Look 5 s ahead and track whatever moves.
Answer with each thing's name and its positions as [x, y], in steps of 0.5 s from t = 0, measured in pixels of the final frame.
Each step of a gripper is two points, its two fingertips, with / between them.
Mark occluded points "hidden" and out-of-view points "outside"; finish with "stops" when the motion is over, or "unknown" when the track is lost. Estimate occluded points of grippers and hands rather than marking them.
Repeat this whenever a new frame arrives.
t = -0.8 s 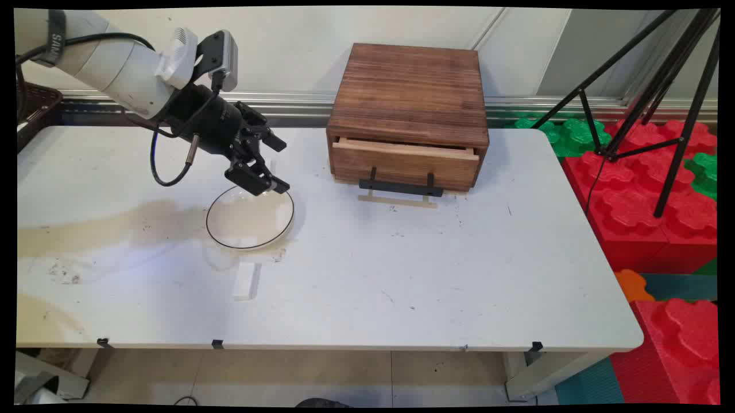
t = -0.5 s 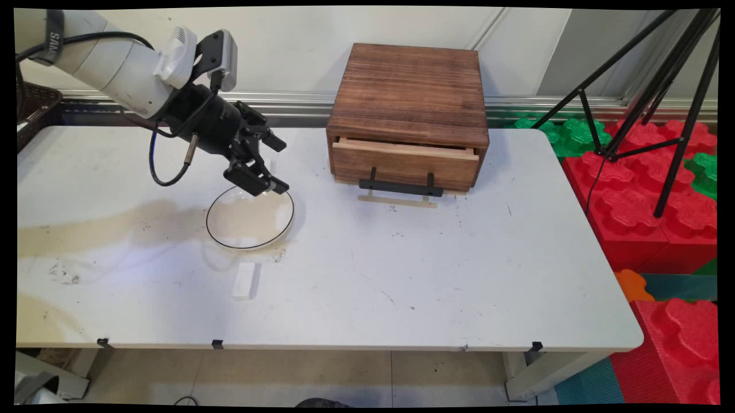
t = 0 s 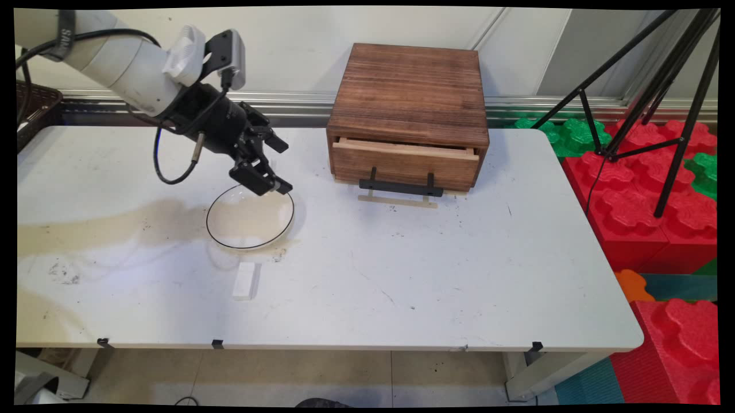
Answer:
wooden drawer with black handle: [405, 135] [405, 135] [405, 135] [405, 135] [405, 135] [405, 135] [405, 136] [405, 139] [405, 145] [405, 153] [405, 161]
black two-finger gripper: [288, 188]/[285, 147] [316, 188]/[313, 147] [340, 192]/[337, 151] [364, 196]/[361, 156] [387, 200]/[385, 161] [397, 208]/[393, 171] [401, 216]/[396, 180] [401, 224]/[396, 188] [399, 234]/[394, 196] [394, 246]/[391, 207] [389, 259]/[386, 218]

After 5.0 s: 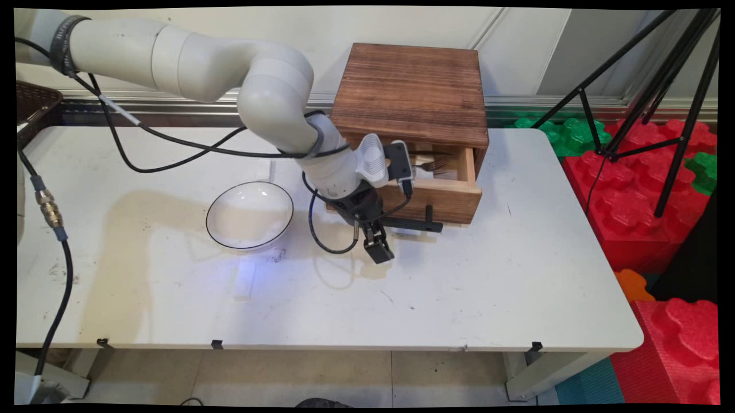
wooden drawer with black handle: [405, 161] [405, 167] [405, 176] [404, 184] [403, 193] [403, 198] [403, 202] [402, 206] [401, 209] stops
silver table knife: [404, 151] [403, 158] [403, 166] [403, 175] [402, 185] [401, 190] [401, 195] [400, 199] [399, 202] stops
silver fork: [405, 165] [404, 172] [404, 181] [404, 191] [403, 202] [402, 207] [402, 212] [401, 217] [400, 220] stops
black two-finger gripper: [389, 259]/[386, 218] [387, 269]/[384, 227] [384, 285]/[380, 240] [379, 300]/[376, 253] [373, 315]/[371, 266] [370, 325]/[368, 274] [366, 333]/[365, 280] [362, 340]/[362, 286] [358, 345]/[358, 291] [355, 349]/[355, 295] [353, 354]/[353, 298]

